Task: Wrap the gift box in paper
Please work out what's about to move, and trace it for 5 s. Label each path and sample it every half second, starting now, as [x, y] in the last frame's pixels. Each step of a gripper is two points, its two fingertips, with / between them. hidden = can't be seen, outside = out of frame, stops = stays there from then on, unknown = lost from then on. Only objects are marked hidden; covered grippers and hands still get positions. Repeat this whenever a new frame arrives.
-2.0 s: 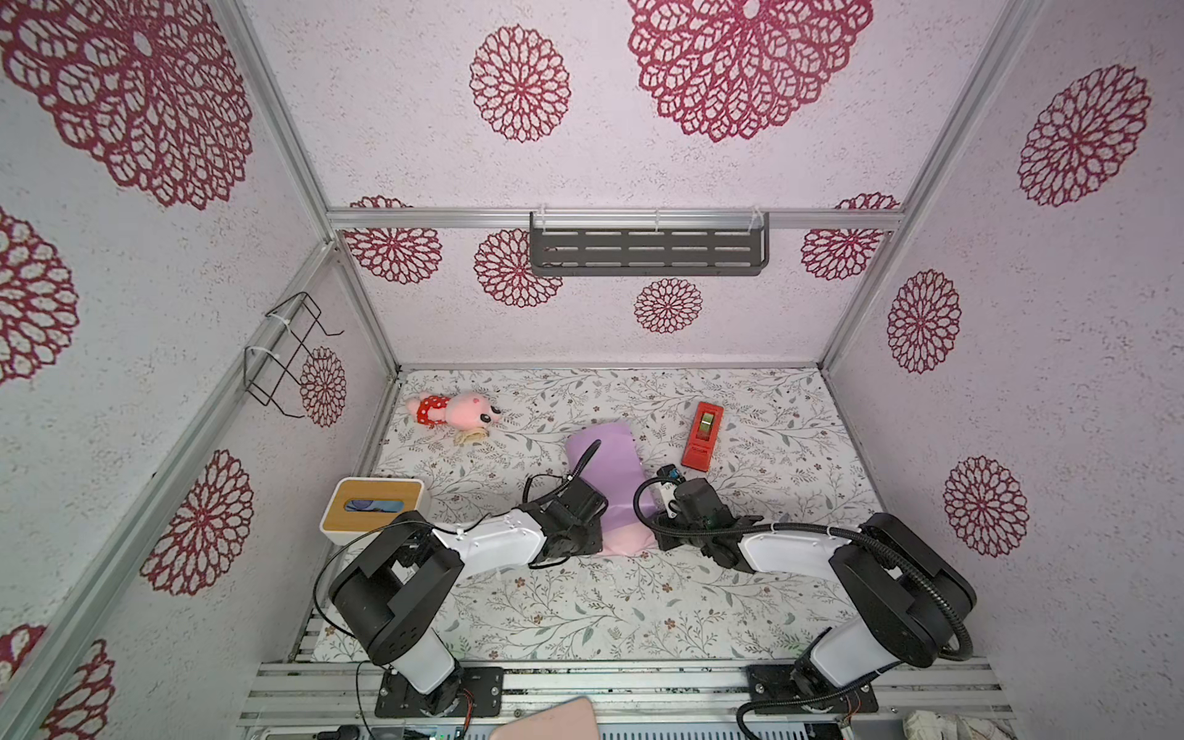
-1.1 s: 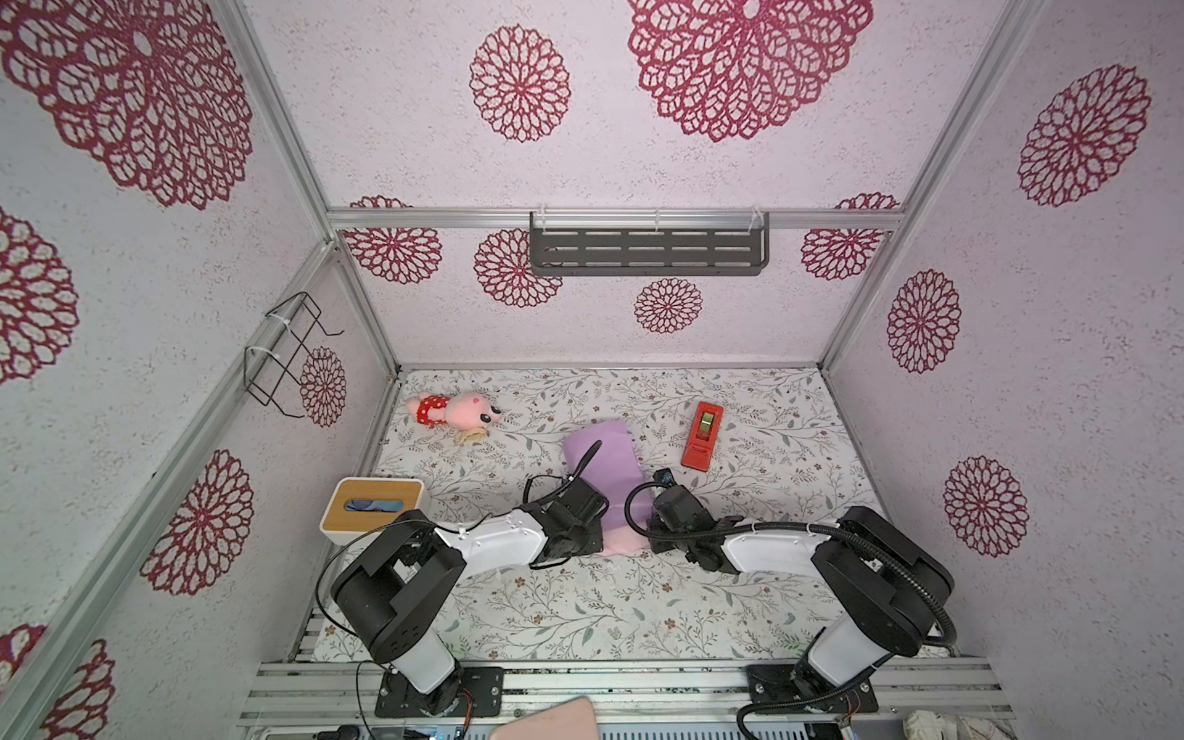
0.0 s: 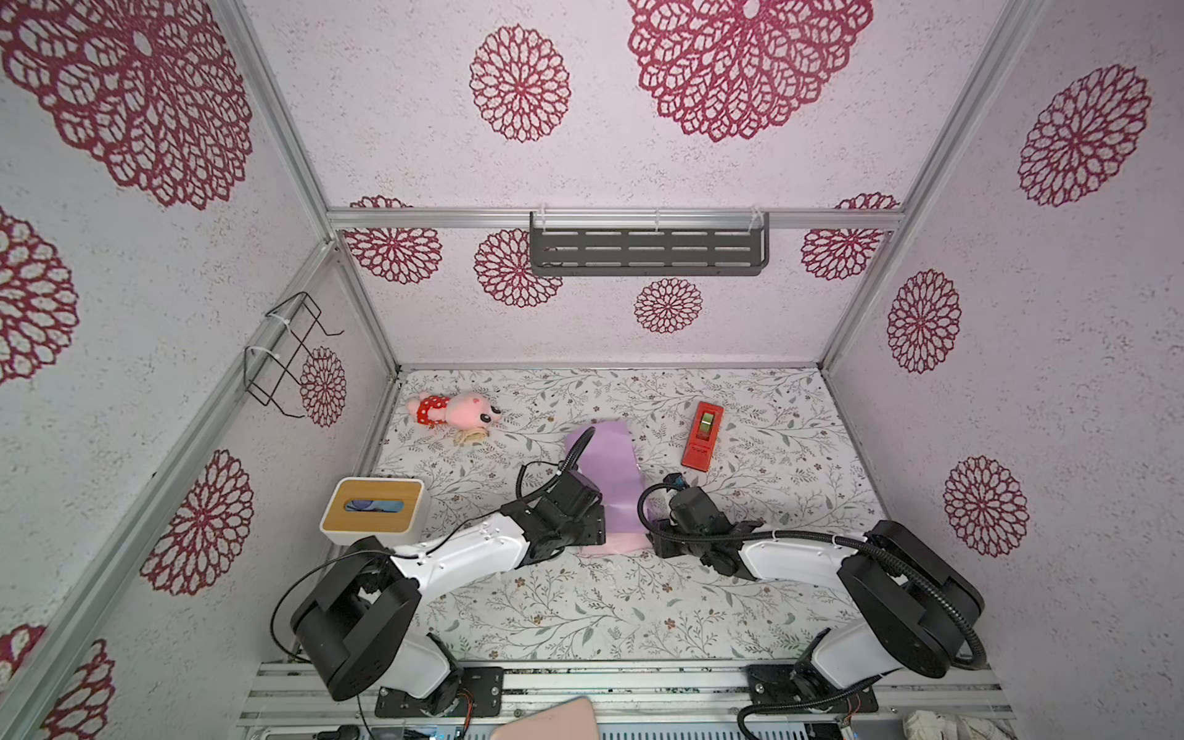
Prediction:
robot's left gripper: [570, 524]/[603, 522] [574, 484]/[611, 508] [600, 478]/[619, 516] stops
robot's right gripper: [646, 533]/[666, 530] [651, 533]/[672, 529] [661, 528]/[683, 526] [663, 511]/[680, 513] [657, 515]/[671, 517] [649, 515]/[661, 517] [640, 517]/[650, 517] [634, 515]/[641, 516] [633, 516]/[640, 518] [627, 525]/[632, 526] [630, 524]/[634, 526]

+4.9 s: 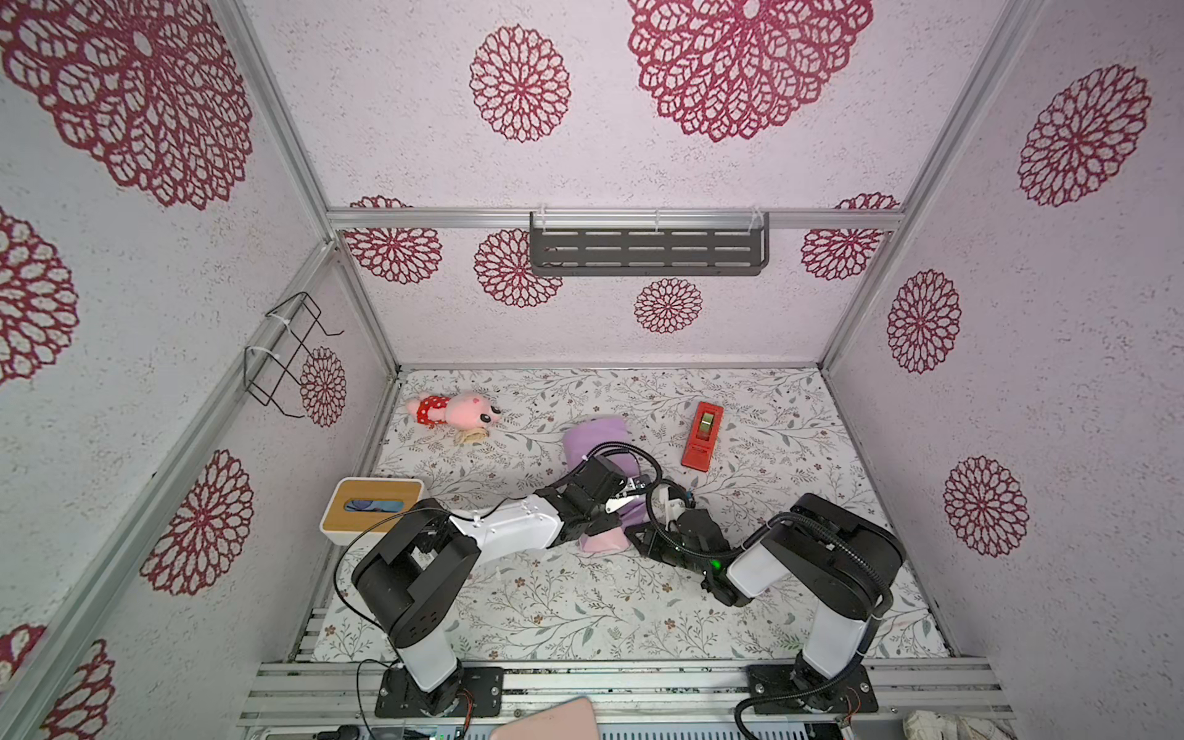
robot's left gripper: [598, 479]/[611, 512] [598, 479]/[611, 512] [599, 478]/[616, 512] [583, 463]/[615, 493] [534, 530]/[550, 529] [556, 536]/[564, 535] [559, 535]/[564, 534] [562, 529]/[567, 528] [573, 529]/[578, 528] [581, 526]/[589, 524] [583, 523]/[596, 521]
robot's right gripper: [626, 530]/[630, 532] [634, 517]/[637, 519] [624, 536]/[627, 538] [650, 512]/[658, 515] [631, 478]/[652, 484] [616, 491]/[636, 495] [620, 490]/[643, 491] [593, 485]/[607, 481] stops

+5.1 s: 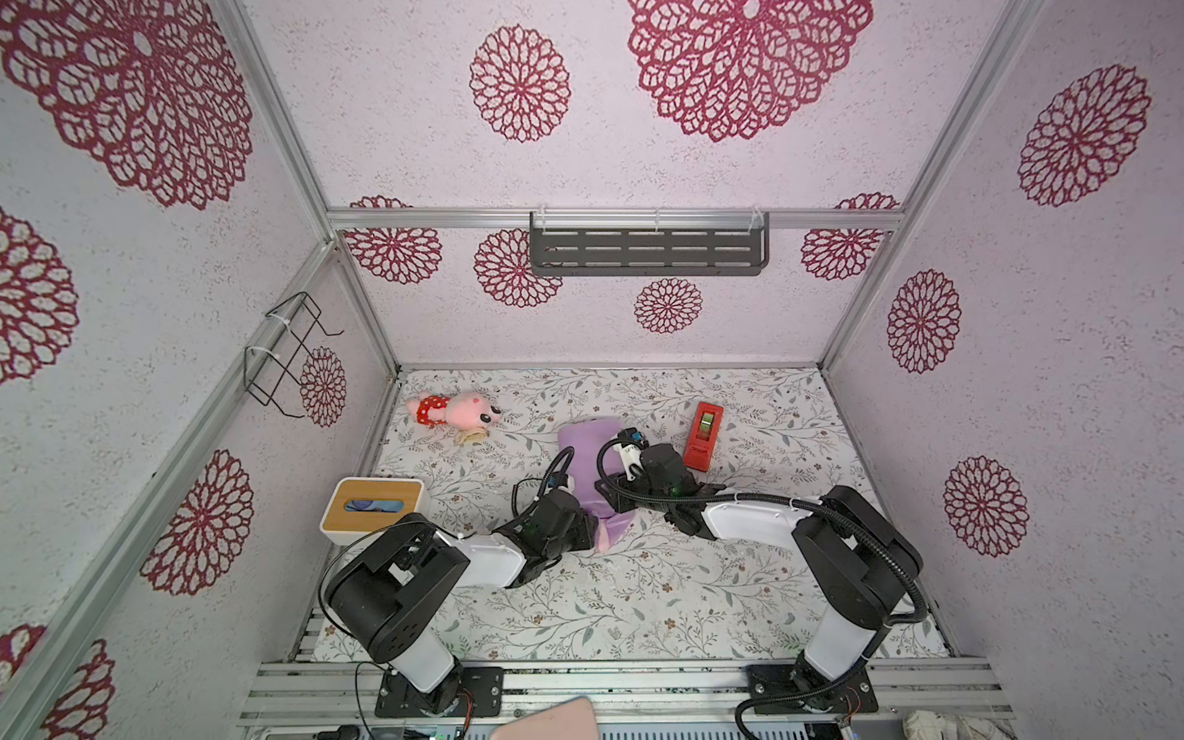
robot's left gripper: [582, 523]/[597, 521] [592, 524]/[599, 524] [590, 524]/[598, 524] [581, 528]/[585, 529] [593, 543]/[595, 544] [596, 543]/[598, 544] [585, 524]/[590, 524] [590, 520]/[600, 521] [581, 528]/[601, 530] [565, 504]/[590, 513] [549, 492]/[576, 506]
robot's right gripper: [595, 487]/[604, 485] [595, 487]/[604, 485] [596, 487]/[604, 485] [596, 487]/[604, 485] [597, 487]/[604, 485] [597, 486]/[604, 484] [597, 486]/[604, 484] [597, 486]/[604, 484] [599, 486]/[611, 482] [629, 529]/[647, 529] [610, 546]/[625, 551]

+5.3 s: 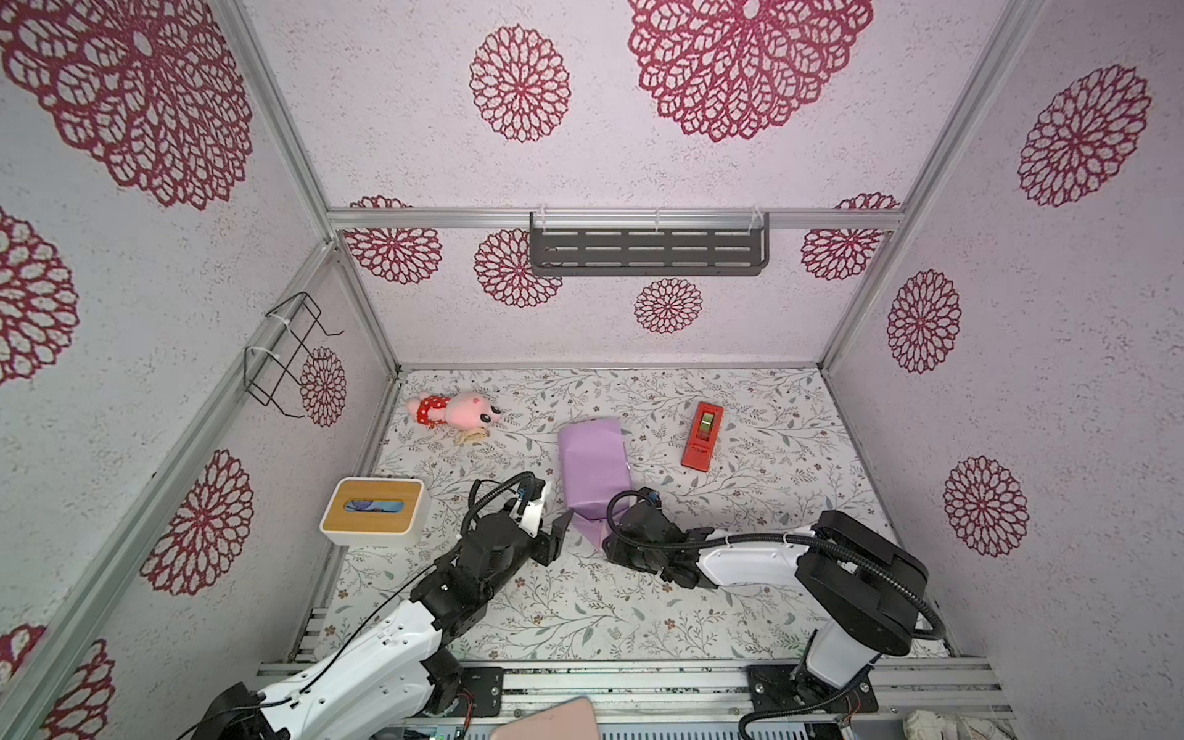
robot's left gripper: [542, 496]/[571, 511] [543, 499]/[571, 515] [568, 524]/[585, 543] [587, 537]/[597, 562] [596, 529]/[602, 550] [601, 531]/[604, 544] [603, 530]/[605, 542] [604, 537]/[605, 538] [608, 539]/[608, 540] [606, 536]/[606, 537] [602, 530]/[603, 531]
robot's right gripper: [603, 545]/[616, 549] [608, 542]/[614, 543] [614, 540]/[616, 541] [614, 534]/[616, 535] [618, 534]/[619, 535] [620, 535]/[622, 536] [619, 536]/[621, 538] [620, 536]/[622, 537] [621, 522]/[627, 527] [634, 474]/[655, 481] [622, 487]/[649, 489]

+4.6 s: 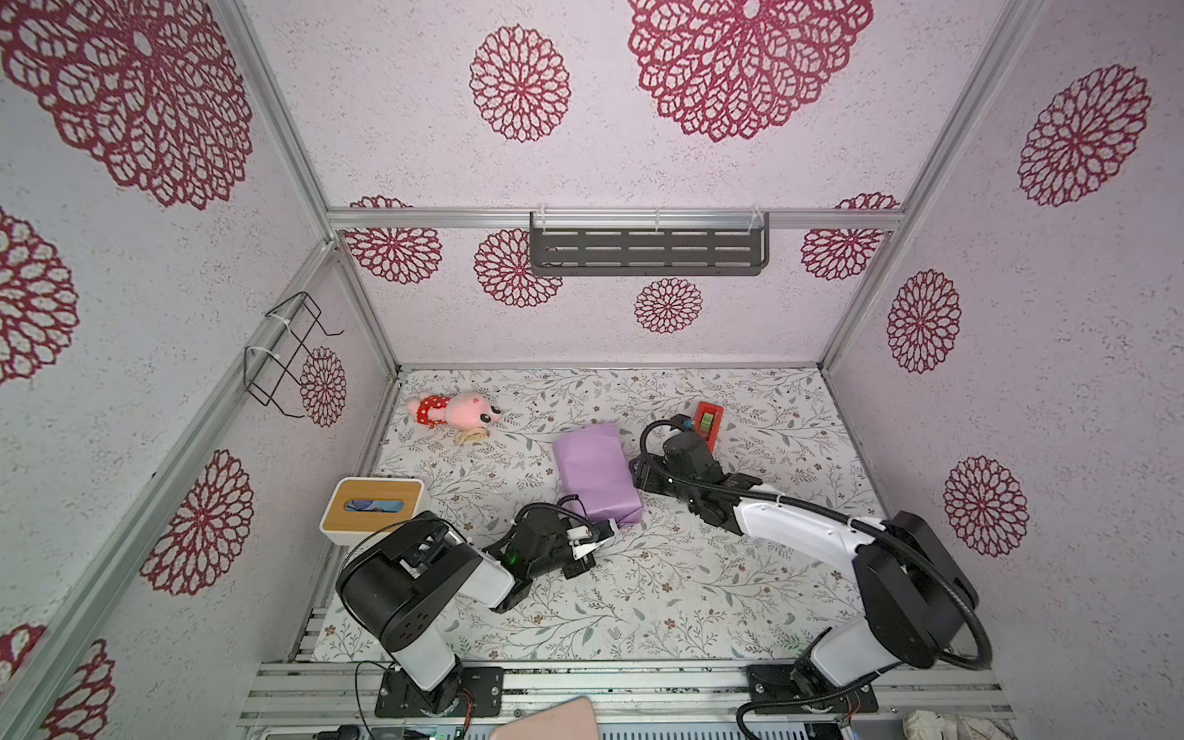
robot's left gripper: [605, 535]/[605, 536] [601, 528]/[602, 529] [597, 524]/[598, 525] [596, 520]/[596, 521] [595, 518]/[596, 519] [596, 519]/[597, 520] [595, 518]/[601, 525] [588, 503]/[607, 529] [585, 495]/[604, 539] [586, 489]/[597, 533] [588, 480]/[597, 518]
robot's right gripper: [629, 465]/[654, 471] [622, 487]/[648, 489] [621, 488]/[646, 490] [620, 489]/[645, 489] [624, 505]/[657, 495] [618, 537]/[646, 516] [614, 521]/[636, 504] stops

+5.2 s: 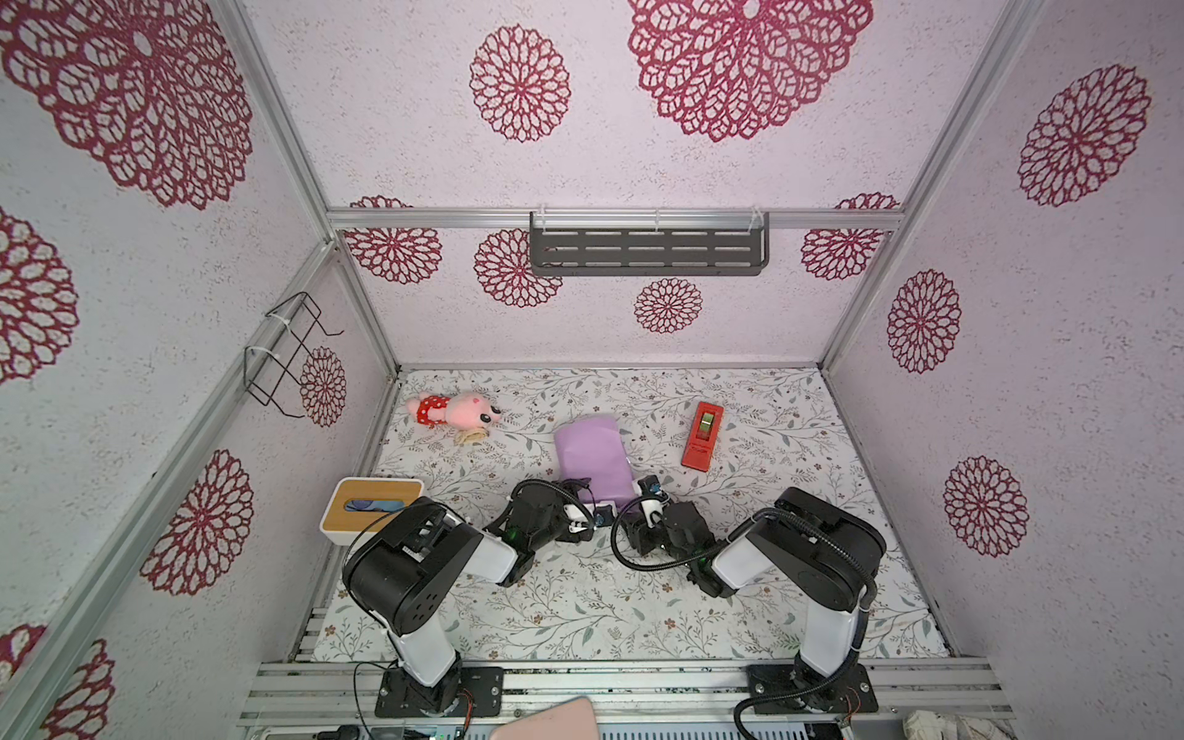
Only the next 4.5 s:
robot's right gripper: [618, 516]/[638, 504] [628, 514]/[653, 500] [675, 438]/[701, 441] [704, 423]/[720, 436] [698, 431]/[711, 443] [697, 431]/[702, 438] [700, 432]/[701, 434] [701, 429]/[701, 431] [692, 446]/[693, 448] [689, 459]/[690, 461]

